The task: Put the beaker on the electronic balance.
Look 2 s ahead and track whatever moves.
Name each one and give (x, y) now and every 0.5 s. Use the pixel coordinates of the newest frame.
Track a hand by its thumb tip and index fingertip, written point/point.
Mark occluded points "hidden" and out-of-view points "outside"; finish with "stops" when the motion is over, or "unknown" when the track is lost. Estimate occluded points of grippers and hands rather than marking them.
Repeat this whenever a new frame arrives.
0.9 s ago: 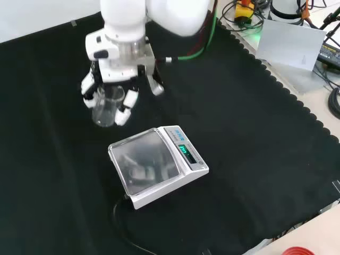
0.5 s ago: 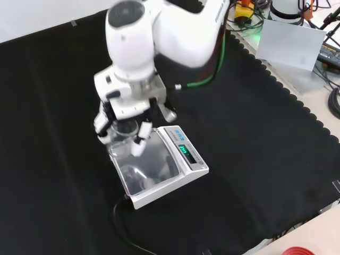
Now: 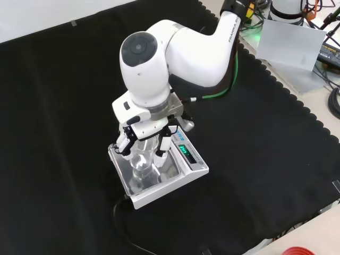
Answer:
white five-fingered robot hand: (158, 165)/(130, 157) (158, 161)/(130, 154) (156, 162)/(129, 156) (161, 161)/(134, 156) (156, 164)/(107, 156)

